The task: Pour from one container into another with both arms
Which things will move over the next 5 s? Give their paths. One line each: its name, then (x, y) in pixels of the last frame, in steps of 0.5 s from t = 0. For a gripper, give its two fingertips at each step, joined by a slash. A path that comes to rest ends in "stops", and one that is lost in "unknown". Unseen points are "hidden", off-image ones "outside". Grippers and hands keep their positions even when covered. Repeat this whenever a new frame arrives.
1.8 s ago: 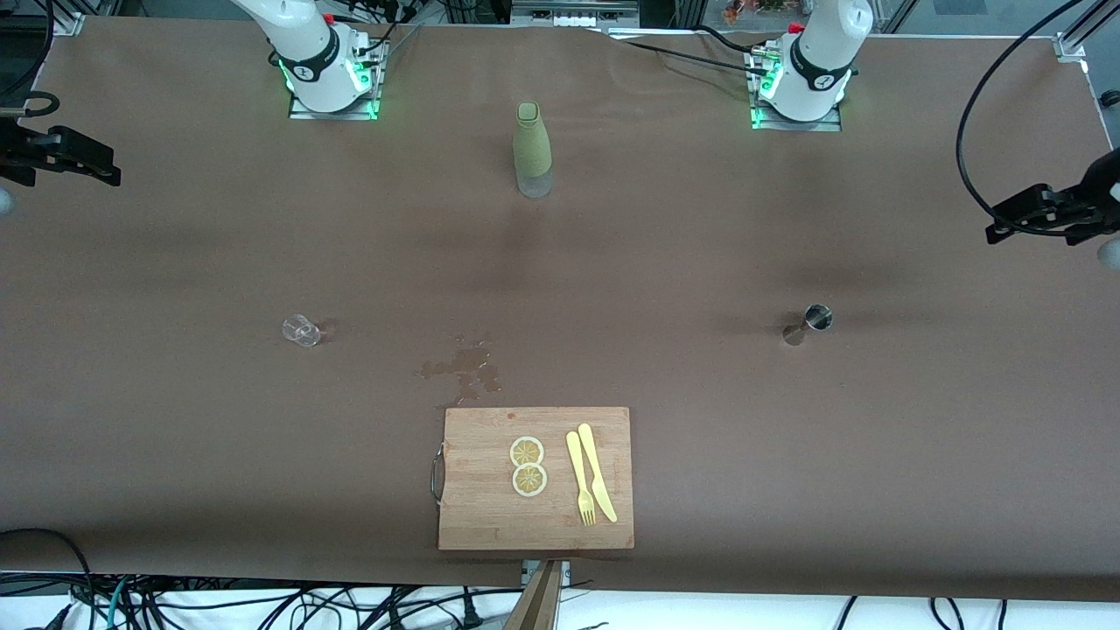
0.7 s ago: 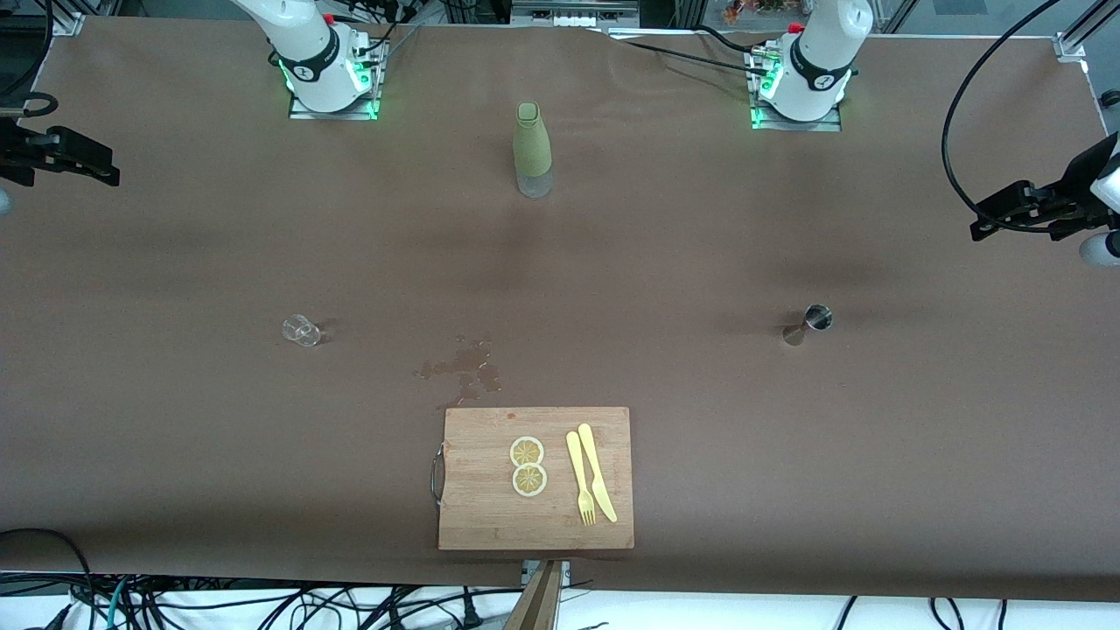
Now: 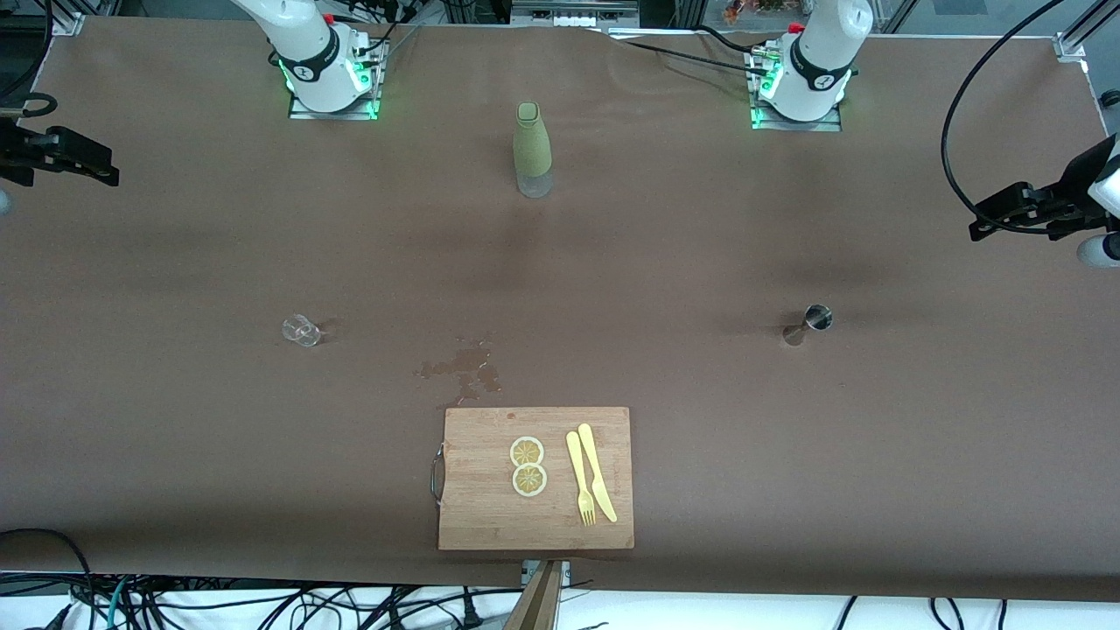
robot's left gripper: (974, 233)/(1046, 232) (972, 233)/(1043, 232) (972, 231)/(1042, 229) (972, 230)/(1043, 229) (972, 229)/(1043, 228) (972, 229)/(1042, 228) (971, 230)/(1042, 228) (971, 230)/(1042, 228) (981, 236)/(1048, 246) (1000, 245)/(1054, 278) (976, 271)/(1000, 320)
robot's right gripper: (33, 179)/(112, 179) (32, 179)/(111, 179) (29, 178)/(108, 179) (28, 179)/(107, 181) (35, 186)/(113, 188) (35, 186)/(113, 188) (35, 186)/(113, 188) (41, 195)/(117, 197) (43, 207)/(115, 212) (75, 239)/(141, 230) (108, 303)/(149, 266)

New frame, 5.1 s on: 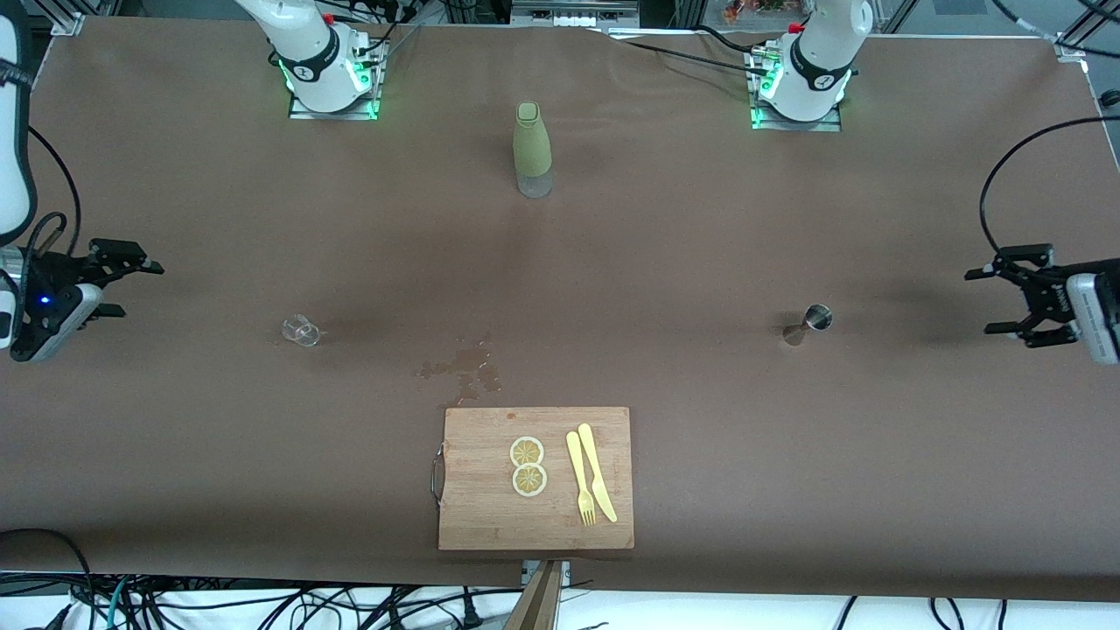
small clear glass cup: (301, 329) (301, 329) (301, 329) (301, 329) (301, 329) (301, 329) (303, 327) (304, 326) (302, 329) (309, 347) (317, 364)
metal jigger: (809, 324) (809, 324) (809, 324) (809, 324) (809, 324) (809, 324) (808, 322) (807, 320) (803, 319) (776, 327) (748, 335)
robot's left gripper: (967, 278)/(986, 327) (910, 305)/(914, 354) (846, 301)/(843, 347) (822, 304)/(818, 344) (804, 306)/(799, 342) (797, 309)/(793, 337) (794, 316)/(792, 330) (794, 318)/(792, 328) (794, 317)/(792, 326) (792, 317)/(790, 327) (747, 331)/(745, 341)
robot's right gripper: (121, 310)/(157, 270) (192, 336)/(209, 291) (242, 353)/(255, 307) (265, 360)/(279, 316) (283, 352)/(296, 309) (304, 347)/(315, 303) (317, 344)/(326, 301) (322, 343)/(330, 306) (325, 340)/(328, 326) (331, 351)/(334, 339) (345, 376)/(348, 362)

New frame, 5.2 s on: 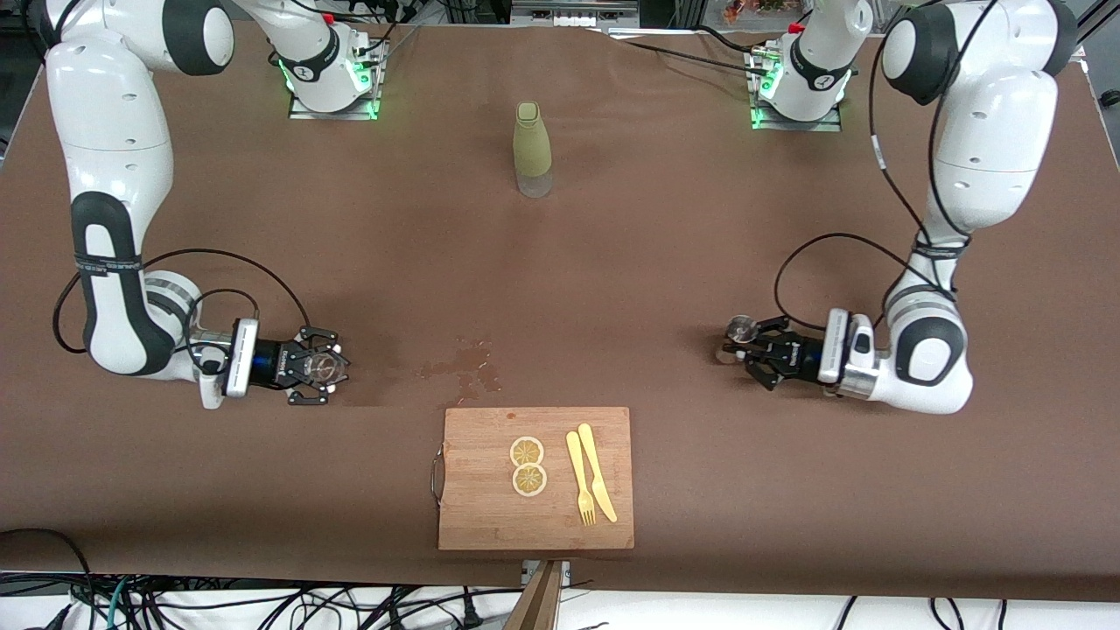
small clear glass cup: (324, 369) (377, 375) (408, 377) (420, 374) (436, 371) (450, 365) (458, 360) (460, 360) (466, 361) stops
metal jigger: (733, 340) (654, 350) (587, 355) (547, 349) (524, 349) (506, 355) (498, 359) stops
robot's left gripper: (723, 337)/(721, 347) (644, 351)/(642, 362) (579, 355)/(579, 366) (546, 346)/(546, 357) (520, 345)/(521, 356) (510, 354)/(512, 364) (500, 357)/(503, 367) stops
robot's right gripper: (356, 378)/(358, 364) (409, 385)/(411, 370) (438, 386)/(440, 371) (447, 381)/(448, 366) (462, 378)/(465, 363) (469, 371)/(471, 357) stops

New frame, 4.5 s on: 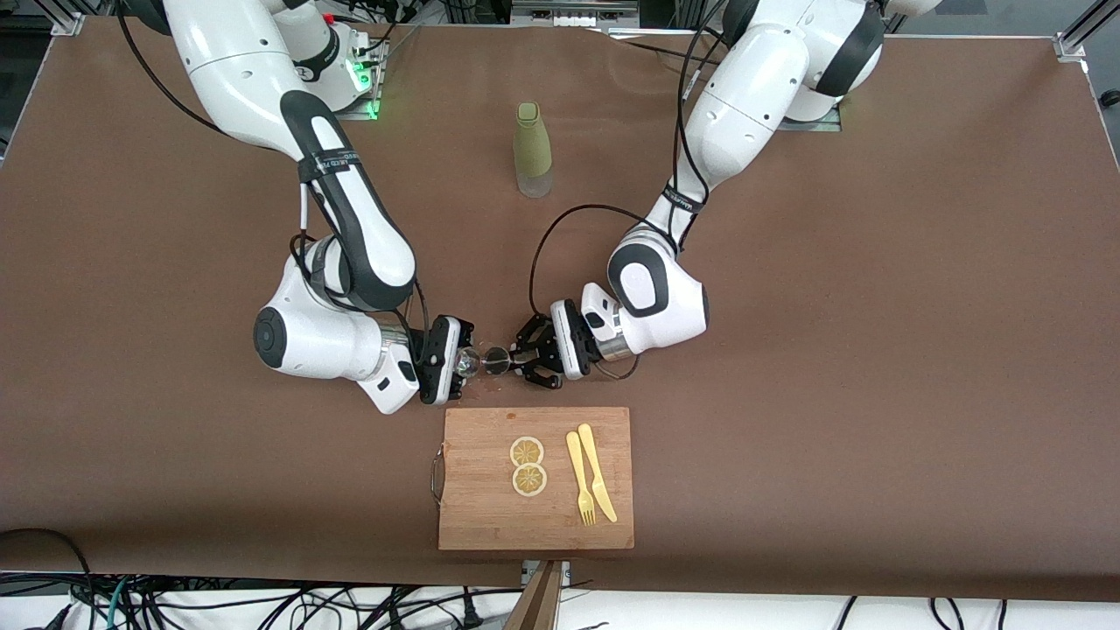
small clear glass cup: (467, 362) (470, 362) (473, 361) (476, 360) (479, 360) (482, 358) (483, 357) (485, 357) (478, 359) (447, 368) (416, 373)
metal jigger: (495, 360) (495, 360) (495, 360) (495, 360) (495, 360) (495, 360) (495, 360) (495, 360) (495, 361) (492, 362) (537, 378)
robot's left gripper: (500, 359)/(502, 370) (500, 360)/(503, 370) (501, 360)/(503, 370) (501, 360)/(503, 370) (501, 360)/(503, 370) (501, 360)/(503, 371) (501, 360)/(503, 371) (501, 360)/(503, 370) (500, 359)/(502, 370) (490, 351)/(493, 362) (526, 378)/(528, 390)
robot's right gripper: (476, 370)/(479, 356) (477, 369)/(480, 354) (479, 367)/(483, 353) (474, 367)/(478, 353) (472, 365)/(476, 352) (470, 364)/(474, 350) (468, 363)/(472, 350) (467, 363)/(471, 351) (467, 364)/(471, 352) (454, 378)/(457, 364) (437, 384)/(439, 370)

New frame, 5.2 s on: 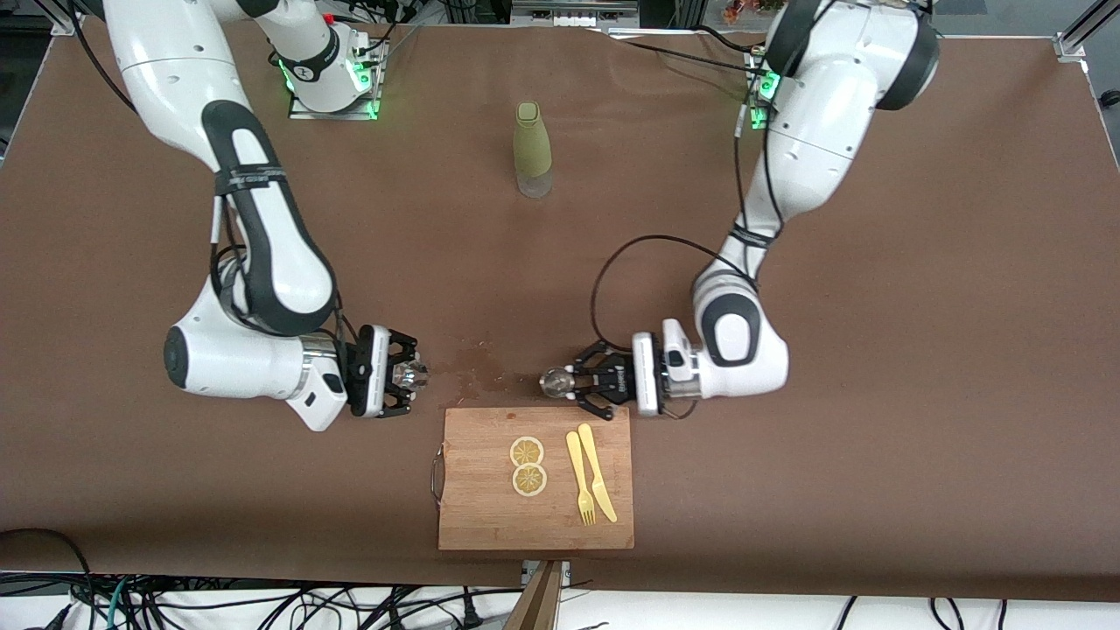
small clear glass cup: (406, 374) (374, 359) (342, 344) (310, 329) stops
metal jigger: (557, 385) (643, 357) (730, 330) (816, 303) (834, 302) (853, 301) (863, 301) stops
robot's left gripper: (553, 378)/(554, 390) (657, 344)/(655, 355) (753, 308)/(749, 318) (806, 297)/(802, 307) (855, 299)/(852, 308) (851, 299)/(847, 307) (854, 295)/(847, 314) (884, 295)/(869, 333) (964, 303)/(950, 344) (1060, 285)/(1057, 343) (1095, 241)/outside
robot's right gripper: (426, 385)/(428, 371) (383, 379)/(384, 365) (345, 357)/(346, 345) (339, 341)/(340, 330) (343, 337)/(344, 324) (337, 343)/(341, 318) (301, 354)/(310, 311) (250, 352)/(257, 307) (191, 364)/(193, 311) (193, 371)/(200, 324) (199, 349)/(224, 321)

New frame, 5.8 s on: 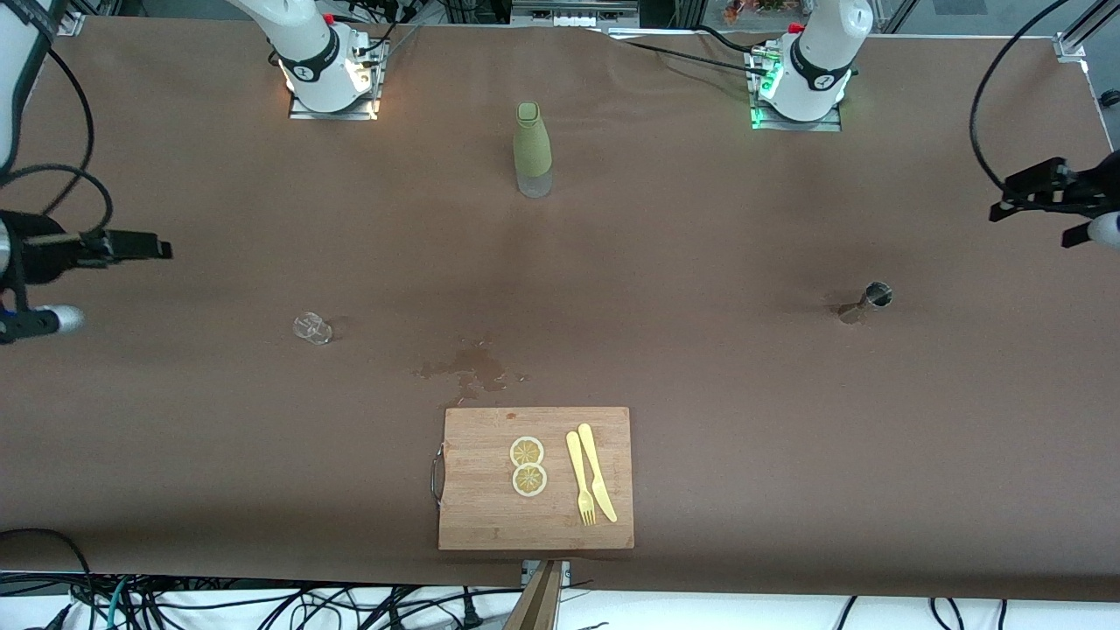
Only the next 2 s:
robot's left gripper: (994, 215)/(1061, 238) (976, 218)/(1048, 231) (961, 223)/(1032, 225) stops
robot's right gripper: (107, 260)/(168, 251) (53, 208)/(124, 200) (39, 209)/(115, 201) outside/(74, 172) (57, 171)/(132, 167)

